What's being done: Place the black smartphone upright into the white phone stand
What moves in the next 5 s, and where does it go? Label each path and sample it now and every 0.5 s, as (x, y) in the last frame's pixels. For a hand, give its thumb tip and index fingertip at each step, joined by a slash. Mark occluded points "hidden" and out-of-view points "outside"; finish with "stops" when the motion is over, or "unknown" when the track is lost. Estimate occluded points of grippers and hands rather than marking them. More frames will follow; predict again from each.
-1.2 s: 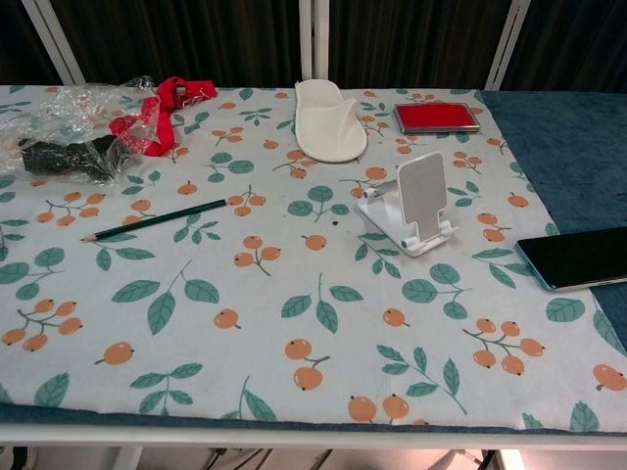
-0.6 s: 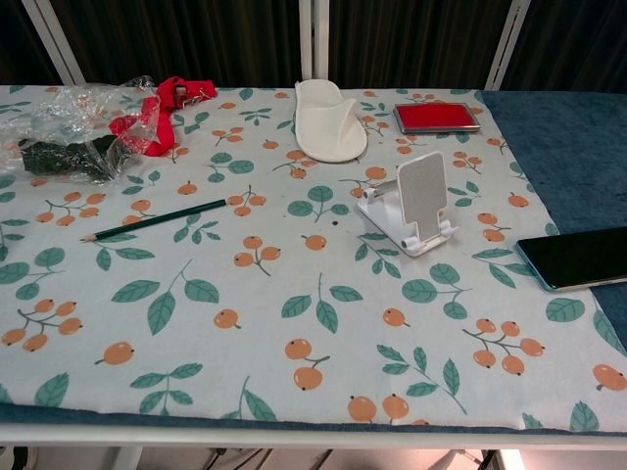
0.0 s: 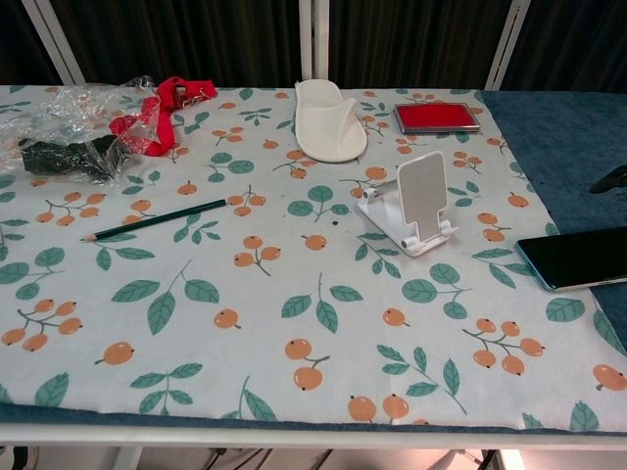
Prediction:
black smartphone: (600, 257) (600, 257) (600, 257) (599, 257) (598, 243) (588, 209) (567, 135) (519, 94) (471, 110) (446, 126) (432, 143)
five-fingered robot hand: (619, 188)/(590, 191) (591, 197)/(566, 204) (576, 233)/(565, 197) (574, 233)/(560, 193) (580, 223)/(582, 190) (578, 187)/(585, 151) (559, 103)/(564, 63) (494, 62)/(484, 6) (442, 80)/(385, 25) (418, 100)/(345, 60) (405, 119)/(332, 89)

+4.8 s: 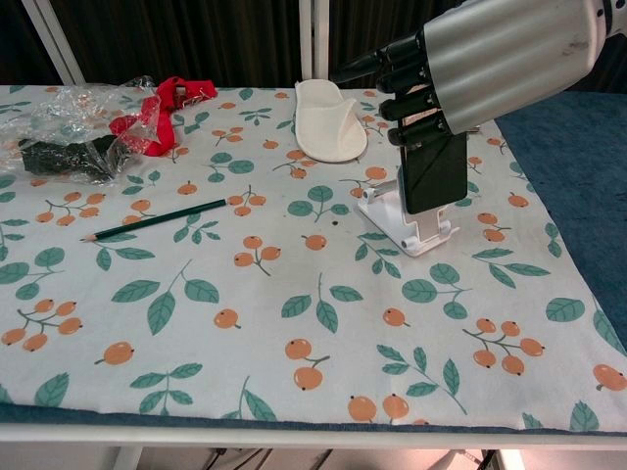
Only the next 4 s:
black smartphone: (434, 134) (430, 157) (429, 169) (423, 172) (415, 172) (410, 171) (427, 164) stops
five-fingered robot hand: (407, 110)/(331, 77) (404, 134)/(332, 106) (402, 149)/(334, 121) (397, 151)/(329, 126) (395, 151)/(328, 130) (397, 148)/(336, 136) (420, 123)/(339, 113) (537, 42)/(495, 0) outside

